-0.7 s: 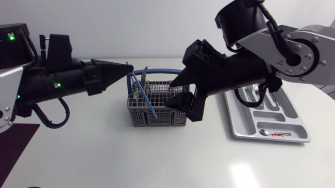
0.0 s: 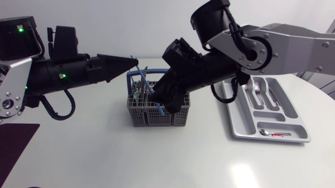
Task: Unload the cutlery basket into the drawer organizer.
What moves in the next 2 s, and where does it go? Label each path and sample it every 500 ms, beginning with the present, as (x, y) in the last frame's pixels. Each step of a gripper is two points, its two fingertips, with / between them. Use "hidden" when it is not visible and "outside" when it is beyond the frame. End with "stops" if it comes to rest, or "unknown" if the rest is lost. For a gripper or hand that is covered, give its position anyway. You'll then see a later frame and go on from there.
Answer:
blue chopstick: (147, 85) (147, 86) (159, 82) (194, 77) (237, 80)
robot's left gripper: (139, 67)/(139, 67) (138, 66)/(138, 66) (125, 59)/(130, 60) (103, 60)/(114, 65) (113, 83)/(127, 92)
robot's right gripper: (147, 101)/(153, 90) (146, 97)/(147, 95) (151, 101)/(151, 101) (203, 80)/(203, 80) (236, 87)/(236, 87)

